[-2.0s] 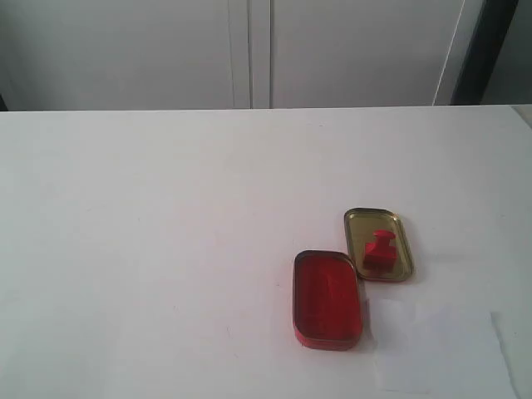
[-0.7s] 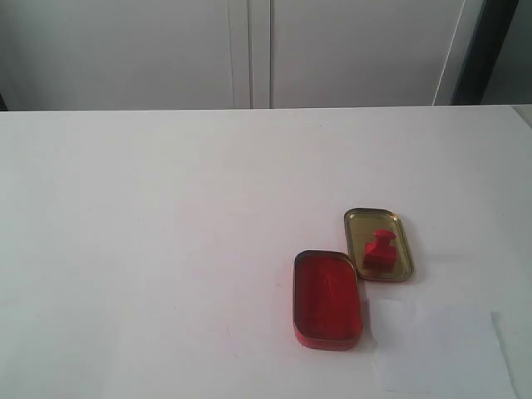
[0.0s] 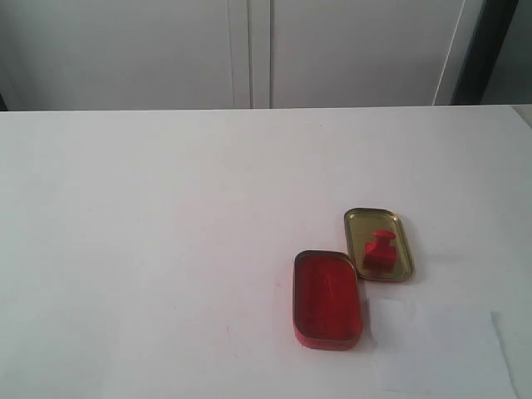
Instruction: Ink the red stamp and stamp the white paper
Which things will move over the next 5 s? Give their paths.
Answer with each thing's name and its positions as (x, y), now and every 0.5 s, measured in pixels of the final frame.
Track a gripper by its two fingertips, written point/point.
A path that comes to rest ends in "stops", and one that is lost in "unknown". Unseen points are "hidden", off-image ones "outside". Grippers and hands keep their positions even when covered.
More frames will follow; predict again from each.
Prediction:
robot's right gripper: outside outside (520, 174)/(520, 174) (482, 177)/(482, 177) (467, 196)/(467, 196) (462, 204)/(463, 204) (447, 192)/(447, 192) (406, 207)/(406, 207) (396, 207)/(396, 207) (382, 224)/(384, 214) (378, 239)/(375, 221)

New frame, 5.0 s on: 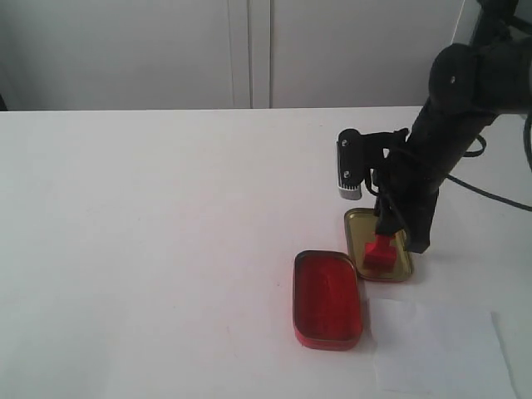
red stamp: (381, 251) (381, 251) (382, 239) (384, 227) (378, 229) (359, 252) (341, 275) (329, 291) (330, 293) (333, 294) (340, 295)
robot's right gripper: (378, 239)/(375, 221) (377, 256)/(374, 239) (376, 260)/(374, 251) (374, 244)/(375, 237) (383, 223)/(385, 216) (347, 253)/(351, 246) (330, 287)/(336, 281) (322, 295)/(328, 289) (325, 306)/(332, 301) (326, 302)/(333, 296) (331, 296)/(338, 291)

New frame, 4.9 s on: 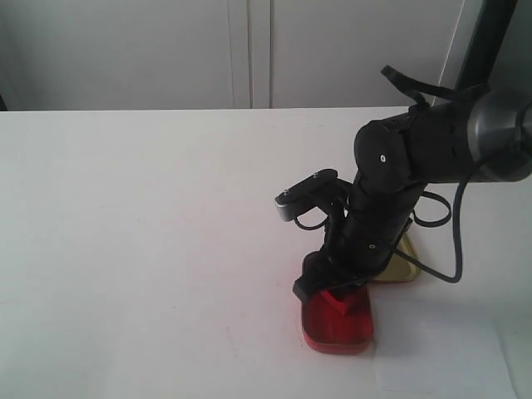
red stamp: (341, 296) (338, 291) (338, 291) (337, 289) (336, 288) (335, 285) (333, 277) (340, 265) (388, 295) (424, 318) (426, 328)
red ink pad tin: (337, 303) (334, 297) (334, 297) (333, 295) (332, 294) (331, 291) (328, 291) (326, 294) stops
gold tin lid: (384, 246) (384, 246) (384, 246) (384, 246) (384, 246) (384, 246) (394, 246) (403, 246) stops
robot's right gripper: (332, 299)/(339, 294) (331, 294)/(338, 289) (331, 294)/(338, 289) (329, 291)/(336, 286) (329, 291)/(336, 286) (329, 291)/(336, 286) (328, 281)/(335, 275) (330, 269)/(337, 264) (378, 303)/(385, 298) (422, 322)/(431, 317) (420, 332)/(429, 328)

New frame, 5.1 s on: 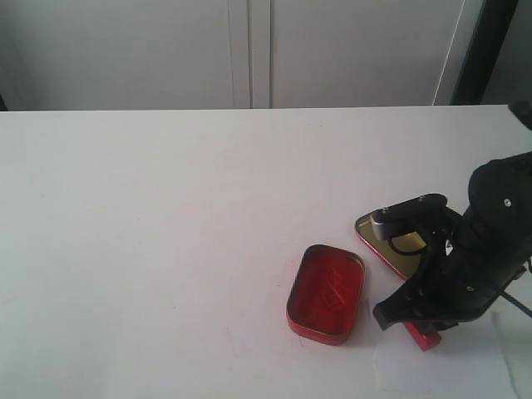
red stamp: (425, 329) (422, 329) (421, 329) (422, 331) (424, 333) (426, 335) (424, 314) (422, 294) (396, 275) (312, 258) (270, 268)
robot's right gripper: (416, 332)/(425, 328) (415, 346)/(424, 342) (415, 352)/(425, 349) (415, 352)/(425, 349) (414, 345)/(424, 341) (416, 340)/(426, 337) (416, 330)/(426, 327) (412, 295)/(422, 293) (395, 283)/(405, 282) (302, 259)/(310, 261) (251, 273)/(260, 275)

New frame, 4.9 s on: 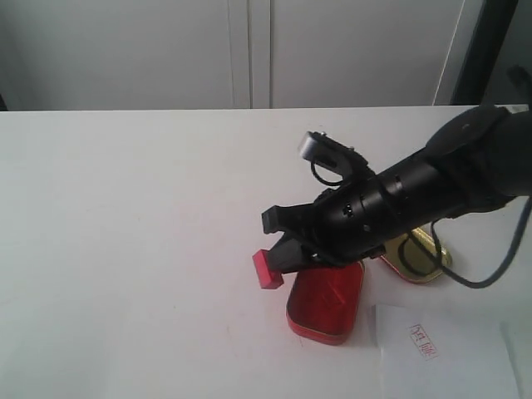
red stamp: (278, 265) (236, 277) (223, 296) (226, 299) (232, 300) stops
robot's right gripper: (264, 270)/(272, 271) (209, 282)/(217, 283) (207, 301)/(215, 302) (205, 303)/(221, 306) (208, 294)/(235, 299) (247, 235)/(259, 236) (348, 223)/(349, 223) (448, 210)/(449, 210) (491, 214)/(491, 214) outside outside

